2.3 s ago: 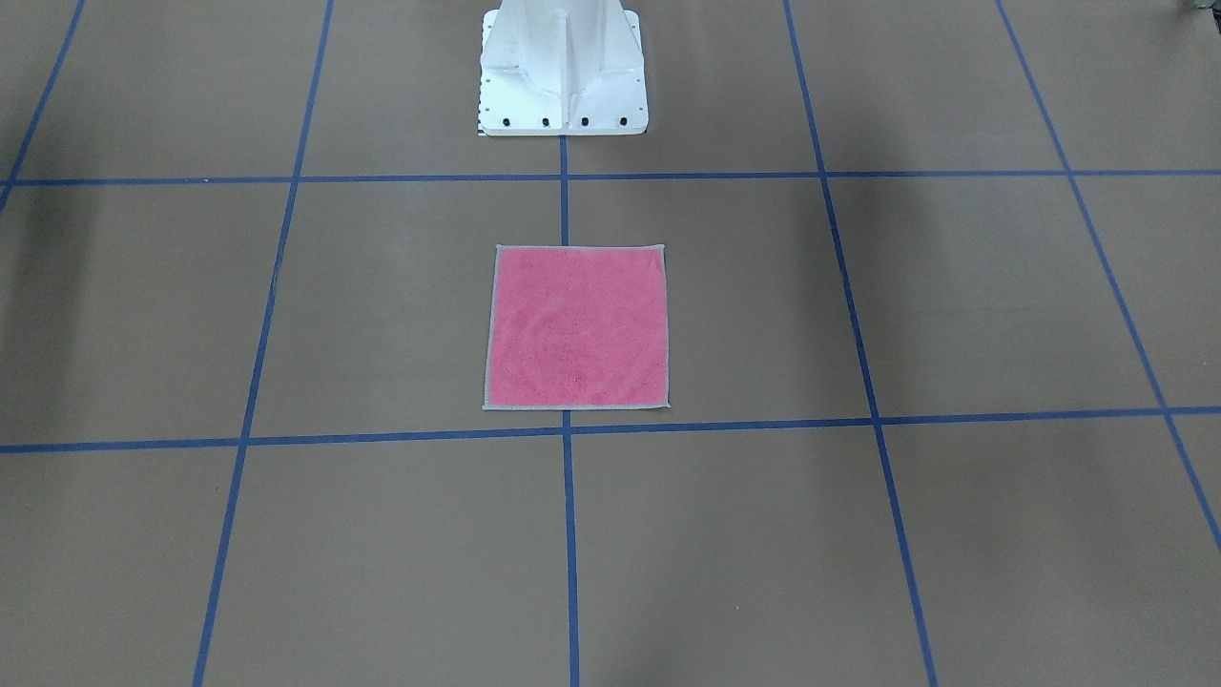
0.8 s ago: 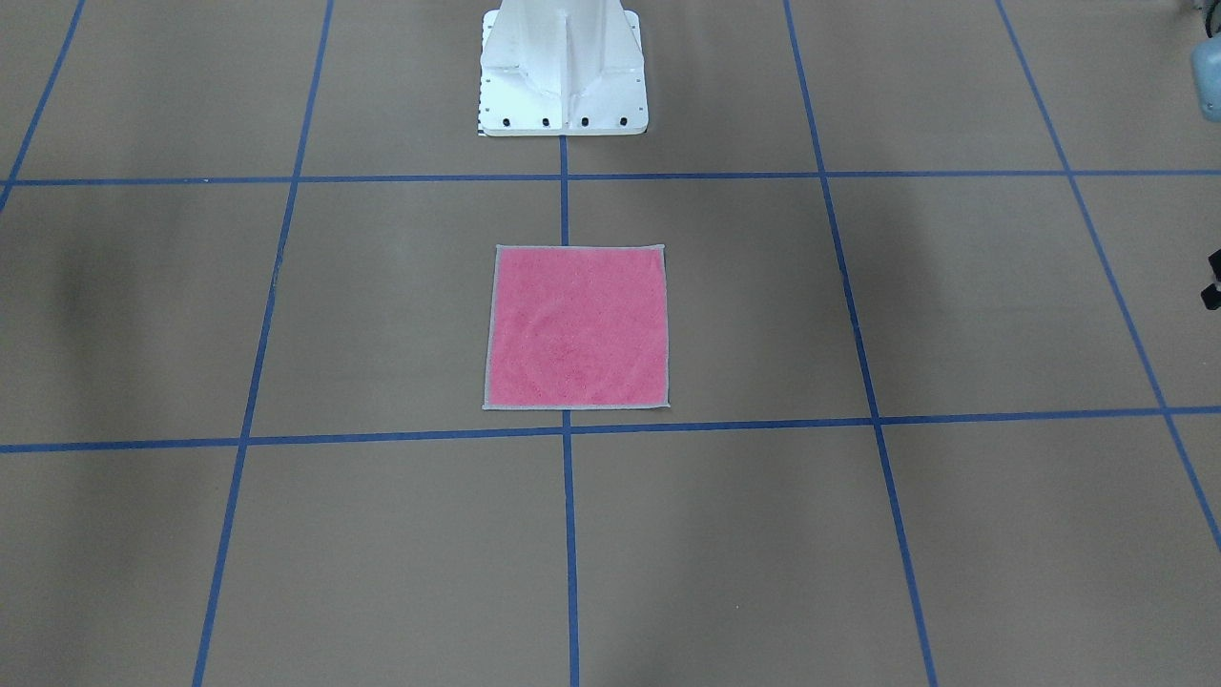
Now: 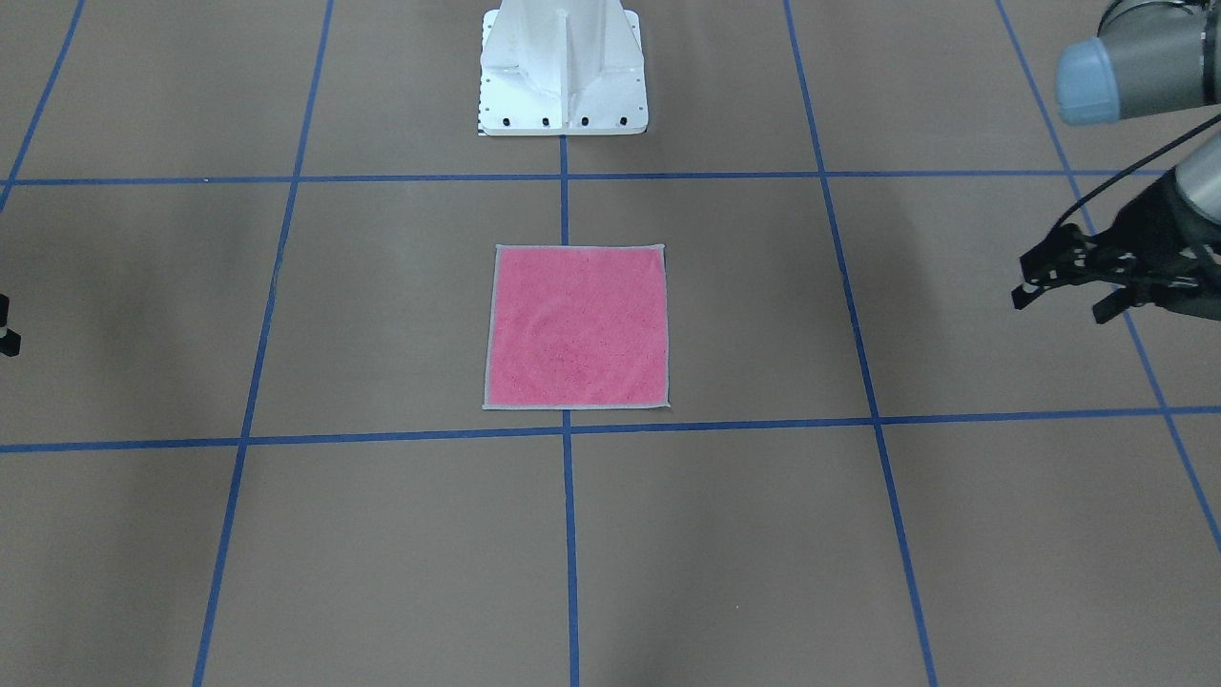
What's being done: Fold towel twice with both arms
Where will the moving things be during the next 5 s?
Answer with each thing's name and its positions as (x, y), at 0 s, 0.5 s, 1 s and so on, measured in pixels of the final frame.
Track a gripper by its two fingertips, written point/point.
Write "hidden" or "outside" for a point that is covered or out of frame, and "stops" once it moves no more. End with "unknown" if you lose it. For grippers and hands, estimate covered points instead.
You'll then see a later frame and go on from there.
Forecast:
robot's left gripper: (1097, 317)/(1022, 303) (919, 292)/(854, 284) (762, 261)/(704, 265) (704, 240)/(648, 244) (678, 241)/(623, 245) (671, 250)/(621, 254) (670, 251)/(623, 255) (670, 253)/(627, 257) (667, 255)/(632, 258) (663, 256)/(637, 258) (649, 256)/(647, 257)
robot's right gripper: (13, 349)/outside (91, 342)/(4, 367) (172, 329)/(96, 352) (216, 322)/(145, 343) (237, 313)/(167, 336) (245, 312)/(176, 334) stops

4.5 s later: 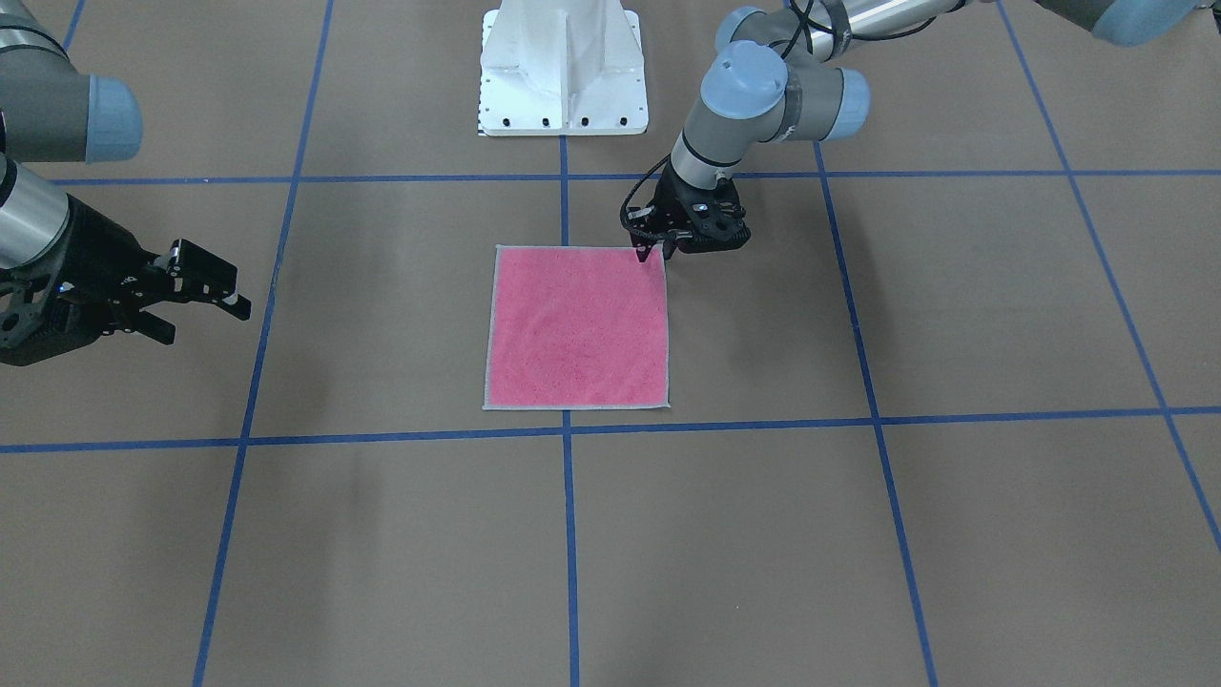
robot's left gripper: (663, 256)/(637, 258) (649, 256)/(647, 257) (646, 256)/(645, 256) (652, 267)/(651, 267) (649, 276)/(649, 276) (654, 287)/(653, 287) (659, 305)/(659, 305) stops
robot's right gripper: (247, 314)/(178, 336) (248, 313)/(179, 335) (273, 305)/(205, 326) (367, 290)/(303, 301) (434, 278)/(370, 283) (461, 268)/(398, 271) (479, 260)/(417, 262) (510, 248)/(454, 239) (536, 244)/(492, 220) (535, 262)/(499, 232) (551, 256)/(517, 225)

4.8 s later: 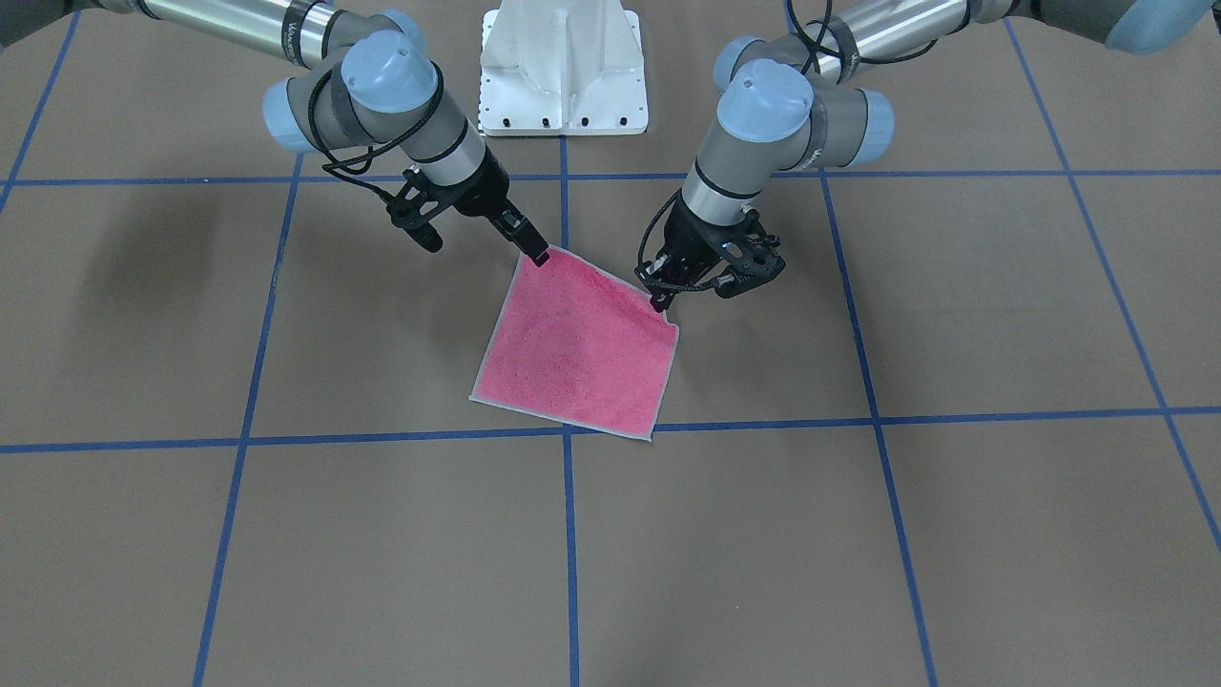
pink and grey towel: (574, 345) (574, 345) (574, 345) (574, 345) (574, 345) (574, 345) (575, 349) (576, 357) (575, 365) (575, 373) (574, 379)
robot's left gripper: (657, 308)/(656, 308) (657, 308)/(657, 308) (657, 308)/(657, 309) (658, 309)/(657, 309) (658, 308)/(657, 309) (654, 307)/(654, 307) (650, 307)/(650, 307) (659, 325)/(659, 325) (651, 357)/(651, 357) (657, 372)/(656, 372) (659, 384)/(659, 385)
robot's right gripper: (544, 261)/(509, 229) (555, 251)/(521, 220) (554, 250)/(520, 221) (547, 253)/(527, 233) (536, 246)/(535, 245) (536, 243)/(535, 243) (529, 259)/(529, 258) (512, 290)/(511, 289) (498, 327)/(497, 326) (496, 359)/(495, 358) (490, 372)/(490, 372)

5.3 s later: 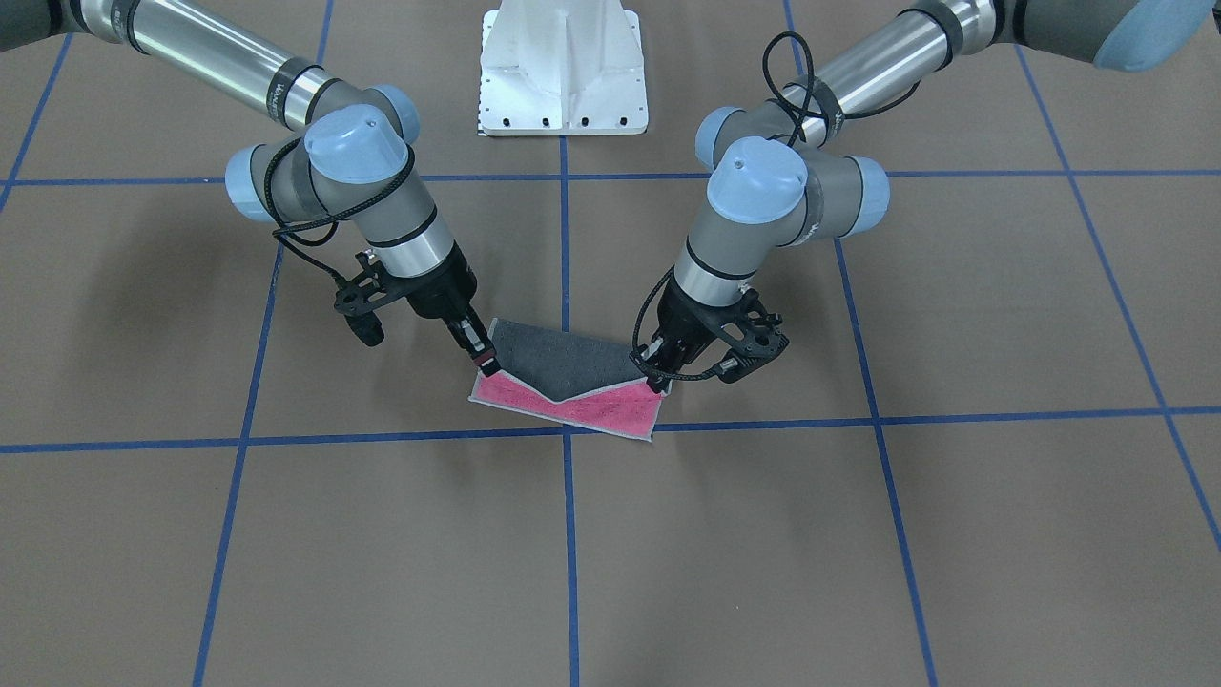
robot's left gripper: (655, 388)/(655, 388) (655, 392)/(654, 392) (655, 388)/(641, 395) (676, 378)/(626, 402) (710, 390)/(660, 419) (771, 396)/(722, 429) (794, 396)/(745, 429) (796, 397)/(749, 430) stops
robot's right gripper: (493, 372)/(492, 372) (495, 373)/(494, 372) (493, 382)/(487, 372) (491, 398)/(468, 360) (501, 372)/(470, 335) (497, 345)/(463, 306) (515, 326)/(475, 293) (516, 334)/(476, 303) (516, 342)/(478, 313) (513, 341)/(488, 322) (505, 334)/(503, 333)

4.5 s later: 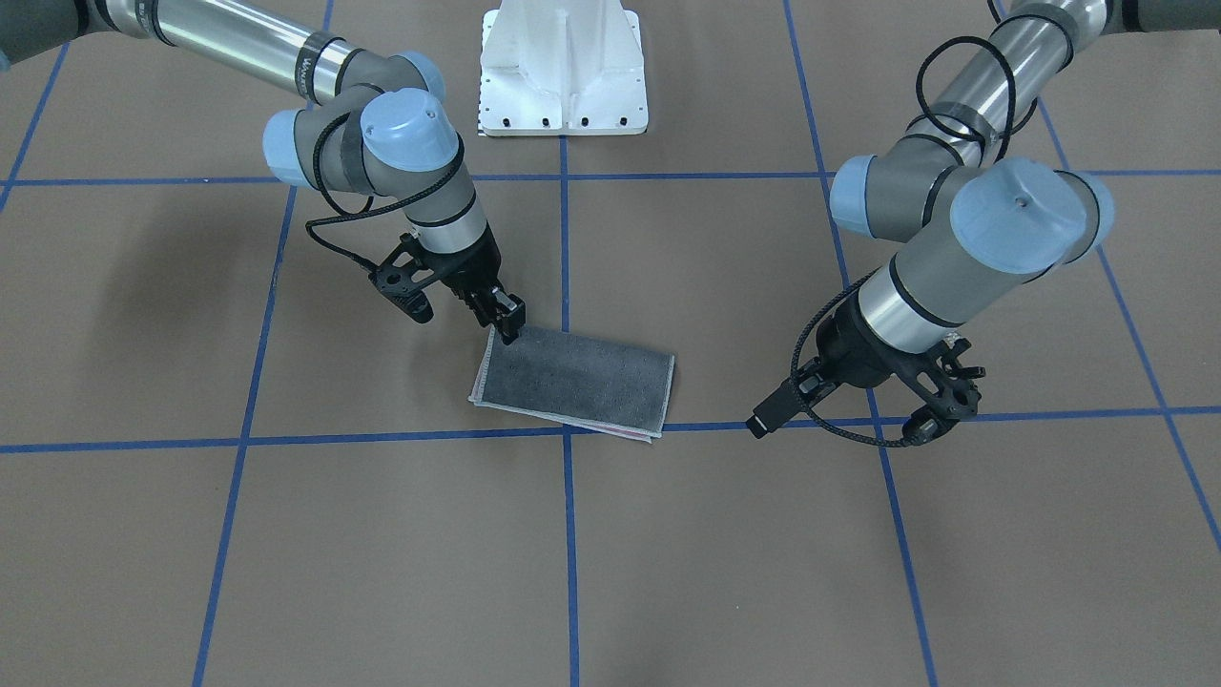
pink and grey towel: (574, 380) (577, 378) (581, 377) (590, 348) (604, 296) (610, 287) stops
robot's left gripper: (801, 396)/(755, 429) (802, 396)/(755, 430) (801, 395)/(754, 429) (804, 391)/(757, 424) (814, 387)/(768, 419) (815, 387)/(771, 419) (807, 383)/(761, 415) (727, 342)/(681, 371) (644, 284)/(599, 308) (638, 269)/(594, 291) (642, 270)/(598, 293)
robot's right gripper: (513, 341)/(487, 322) (506, 334)/(503, 332) (514, 325)/(514, 325) (543, 272)/(543, 272) (593, 210)/(593, 210) (628, 190)/(621, 188) (643, 206)/(604, 198) (545, 280)/(488, 272) (451, 336)/(391, 331) (436, 350)/(376, 345) (435, 351)/(375, 346)

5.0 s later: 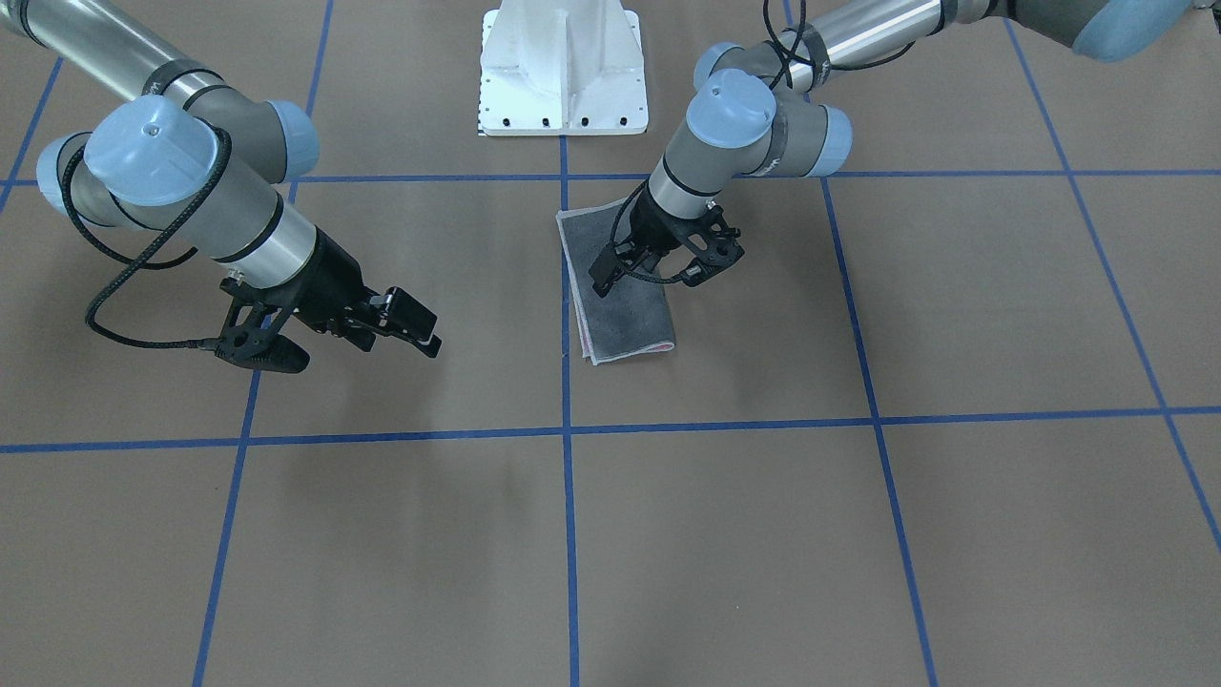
robot's left gripper: (642, 270)/(598, 293) (649, 271)/(606, 294) (651, 271)/(608, 294) (663, 253)/(620, 274) (647, 200)/(602, 218) (640, 182)/(595, 200) (642, 188)/(597, 206) (638, 193)/(602, 208) (635, 196)/(606, 209) (632, 199)/(610, 209) (620, 204)/(619, 204)

